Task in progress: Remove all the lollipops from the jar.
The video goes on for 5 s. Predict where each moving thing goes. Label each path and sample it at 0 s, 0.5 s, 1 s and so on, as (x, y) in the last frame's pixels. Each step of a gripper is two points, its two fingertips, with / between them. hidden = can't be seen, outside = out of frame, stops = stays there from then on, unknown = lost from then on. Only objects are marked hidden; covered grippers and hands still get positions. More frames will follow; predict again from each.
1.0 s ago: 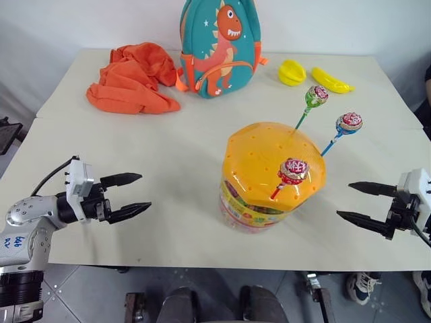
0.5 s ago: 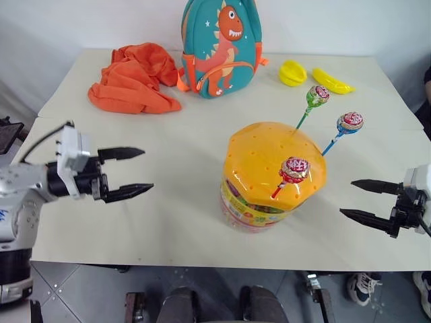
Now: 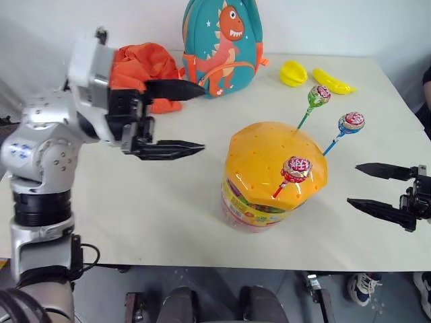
red lollipop: (293, 175) (296, 175) (303, 176) (309, 163) (296, 105) (184, 101) (135, 165) (125, 178) (124, 178) stops
blue lollipop: (346, 130) (350, 131) (356, 133) (359, 133) (357, 130) (355, 129) (359, 130) (360, 130) (357, 130) (354, 129) (356, 120)
green lollipop: (316, 103) (319, 104) (325, 105) (330, 105) (327, 104) (322, 102) (327, 102) (328, 102) (325, 102) (321, 101) (318, 99)
left gripper: (205, 91)/(205, 147) (279, 145)/(257, 201) (293, 160)/(282, 200) (305, 158)/(306, 175) (292, 104)/(294, 113) (184, 100)/(185, 104) (139, 164)/(141, 167) (146, 146)/(150, 151) (181, 101)/(185, 135) (179, 122)/(172, 163) (181, 122)/(174, 163)
right gripper: (355, 167)/(347, 199) (339, 160)/(336, 200) (359, 156)/(349, 198) (372, 153)/(358, 197) (374, 163)/(361, 206) (368, 162)/(356, 204) (357, 160)/(348, 199) (364, 153)/(354, 192) (356, 131)/(341, 167) (340, 123)/(325, 151) (339, 118)/(336, 124)

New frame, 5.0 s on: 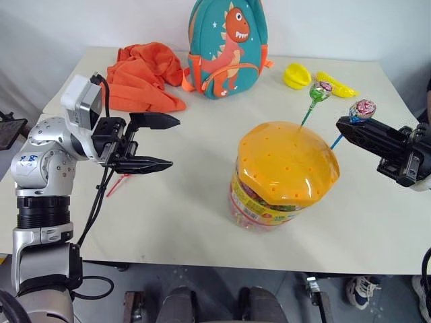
red lollipop: (121, 180) (121, 180) (119, 181) (116, 182) (116, 181) (116, 181) (116, 181) (115, 182) (114, 182) (109, 185) (111, 185)
blue lollipop: (356, 120) (417, 64) (400, 134) (385, 190) (386, 190) (387, 190) (386, 190) (386, 190) (385, 189) (380, 185) (381, 186)
green lollipop: (318, 99) (321, 100) (318, 98) (316, 98) (316, 96) (316, 96) (313, 88) (327, 68) (376, 72) (377, 155) (333, 137)
left gripper: (181, 122)/(174, 163) (183, 123)/(175, 164) (175, 119)/(168, 159) (170, 110)/(163, 152) (178, 104)/(169, 145) (183, 102)/(173, 144) (183, 104)/(174, 146) (182, 104)/(173, 145) (178, 107)/(175, 143) (173, 122)/(178, 150) (168, 131)/(175, 157)
right gripper: (339, 118)/(336, 124) (403, 62)/(399, 67) (391, 132)/(388, 135) (380, 190)/(377, 193) (393, 143)/(370, 159) (335, 106)/(321, 132) (304, 91)/(297, 107) (311, 68)/(308, 73) (362, 73)/(359, 77) (370, 153)/(367, 155) (364, 159)/(344, 164)

